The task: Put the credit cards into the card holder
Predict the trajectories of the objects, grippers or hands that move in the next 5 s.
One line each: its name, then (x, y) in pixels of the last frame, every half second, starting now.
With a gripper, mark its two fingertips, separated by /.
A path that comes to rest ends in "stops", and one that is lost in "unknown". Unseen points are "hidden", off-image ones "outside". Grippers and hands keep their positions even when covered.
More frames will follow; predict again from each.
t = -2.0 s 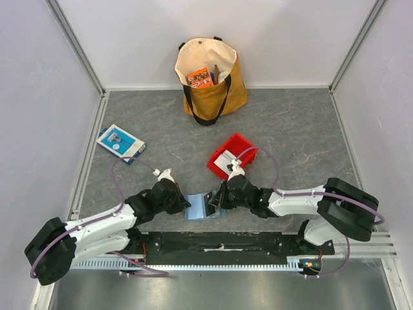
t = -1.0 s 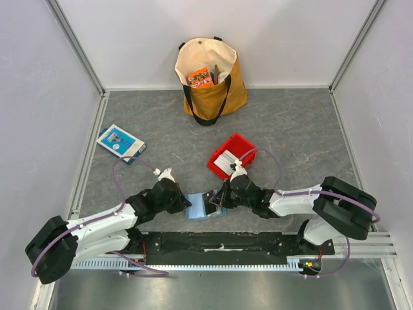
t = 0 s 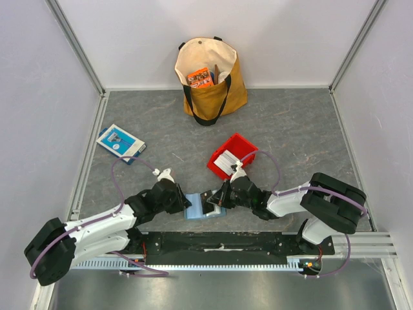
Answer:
black credit card: (208, 201) (207, 201) (203, 204) (199, 205) stops
robot's right gripper: (208, 201)/(208, 201) (207, 201)/(207, 201) (204, 205)/(204, 205) (200, 205)/(200, 205) (203, 205)/(211, 205) (199, 207)/(203, 207) (195, 208)/(201, 208) (200, 205)/(207, 205) (201, 204)/(209, 204) (221, 137)/(233, 137) (224, 150)/(237, 147)

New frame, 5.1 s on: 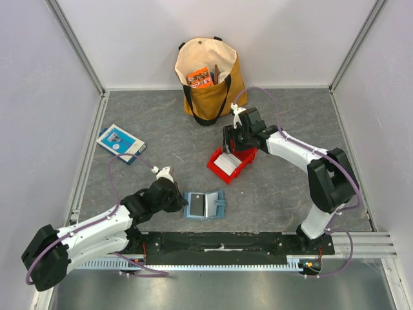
robot's right gripper: (224, 150)/(237, 147) (222, 154)/(235, 151) (221, 156)/(231, 154) (225, 156)/(231, 155) (228, 154)/(230, 154) (228, 155)/(230, 155) (227, 156)/(229, 156) (224, 157)/(233, 155) (223, 161)/(231, 159) (225, 160)/(229, 159) (227, 159)/(229, 158)

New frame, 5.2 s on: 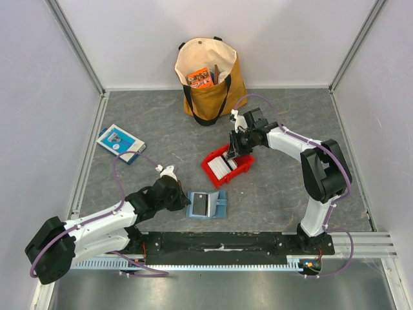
red bin with cards: (228, 165) (228, 165) (223, 166) (219, 168) (222, 167) (227, 164) stops
robot's right gripper: (227, 158)/(230, 158) (225, 159)/(228, 159) (227, 159)/(227, 159) (228, 157)/(228, 157) (234, 156)/(234, 156) (242, 152)/(242, 152) (239, 154)/(239, 154) stops

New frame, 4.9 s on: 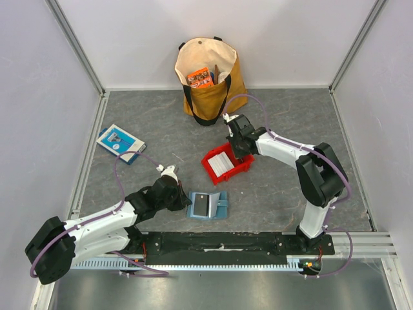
black credit card: hidden (239, 142) (208, 184) (220, 204) (224, 207) (224, 206) (215, 196) (203, 186) (201, 189) hidden hidden
robot's left gripper: (191, 202)/(191, 202) (188, 202)/(192, 201) (184, 203)/(190, 202) (181, 204)/(190, 202) (184, 204)/(194, 203) (191, 205)/(195, 205) (195, 203)/(195, 203) stops
robot's right gripper: (238, 154)/(238, 154) (240, 140)/(240, 140) (210, 181)/(210, 181) (217, 201)/(217, 201) (224, 204)/(224, 204) (223, 204)/(223, 204) (219, 196)/(219, 196) (205, 185)/(205, 185) (202, 188)/(202, 188) (200, 187)/(200, 187) (204, 189)/(204, 189)

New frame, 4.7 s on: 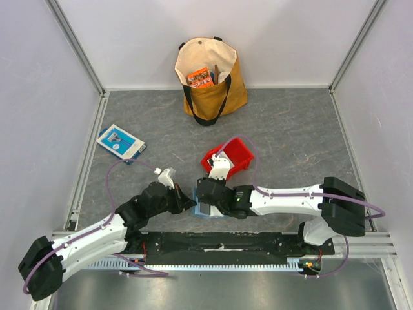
black credit card: hidden hidden hidden (217, 201) (214, 203) (212, 204) (210, 205) (209, 205) (204, 205) (200, 206) (198, 206)
robot's left gripper: (196, 203)/(196, 203) (195, 202)/(195, 202) (193, 203)/(193, 203) (192, 206)/(192, 206) (192, 208)/(192, 208) (189, 208)/(191, 208) stops
robot's right gripper: (202, 188)/(202, 188) (207, 188)/(207, 188) (217, 194)/(217, 194) (219, 199)/(219, 199) (214, 201)/(214, 201) (212, 204)/(212, 204) (210, 203)/(210, 203) (210, 204)/(210, 204) (204, 204)/(205, 205) (201, 203)/(210, 203) (199, 205)/(205, 205)

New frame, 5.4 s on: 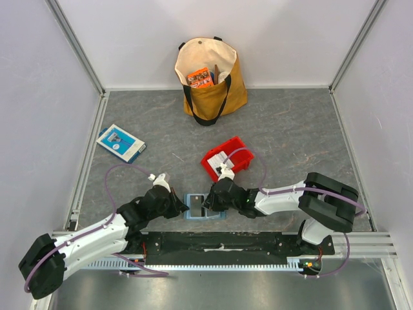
robot's right gripper: (203, 205)/(203, 205) (204, 205)/(205, 206) (201, 207)/(204, 207) (198, 208)/(201, 208) (198, 200)/(205, 199) (219, 146)/(235, 145) (218, 154)/(233, 152) (215, 158)/(229, 156) (217, 157)/(227, 156) (219, 156)/(226, 155) (222, 154)/(225, 154)

